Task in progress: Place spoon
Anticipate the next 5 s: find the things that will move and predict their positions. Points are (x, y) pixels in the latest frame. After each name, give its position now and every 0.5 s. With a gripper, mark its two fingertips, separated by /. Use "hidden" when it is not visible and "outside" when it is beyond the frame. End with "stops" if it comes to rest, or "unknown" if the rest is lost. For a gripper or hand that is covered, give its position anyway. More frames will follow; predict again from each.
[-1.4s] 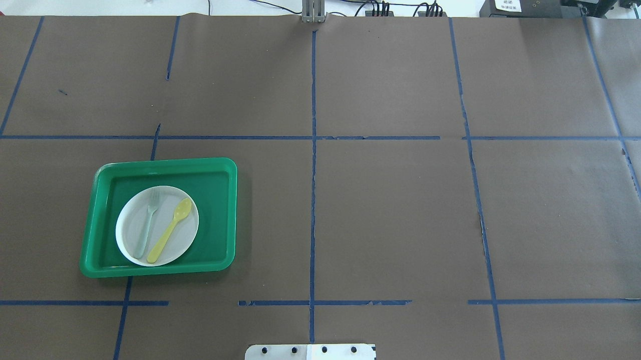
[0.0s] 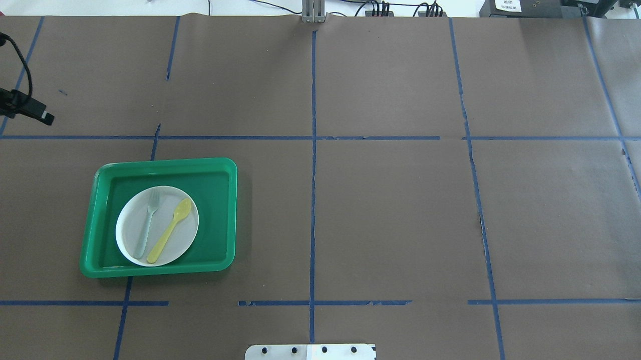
yellow plastic spoon: (171, 228) (171, 228) (171, 228) (171, 228) (171, 228) (170, 228) (168, 227) (166, 228) (168, 225) (202, 201) (211, 198)
robot's left gripper: (18, 115)/(51, 122) (104, 158)/(137, 166) (144, 199)/(173, 209) (150, 213)/(178, 223) (155, 217)/(175, 225) (157, 220)/(176, 227) (160, 222)/(174, 228) (164, 229)/(170, 231) (170, 223)/(175, 225) (203, 198)/(210, 198) (210, 203)/(216, 203)

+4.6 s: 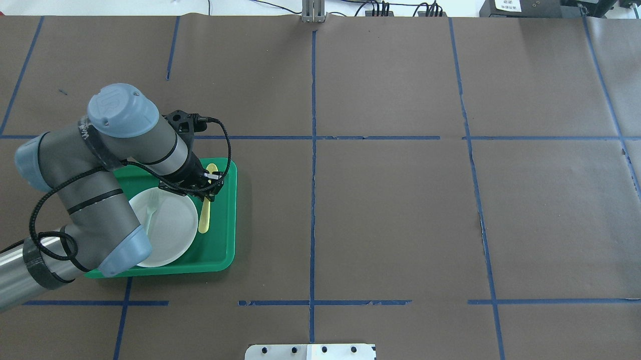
robot's left gripper: (205, 198)/(212, 198) (210, 204)/(217, 204) (209, 206)/(217, 206) (190, 187)/(222, 185) (117, 106)/(154, 103) outside/(40, 73) outside outside stops

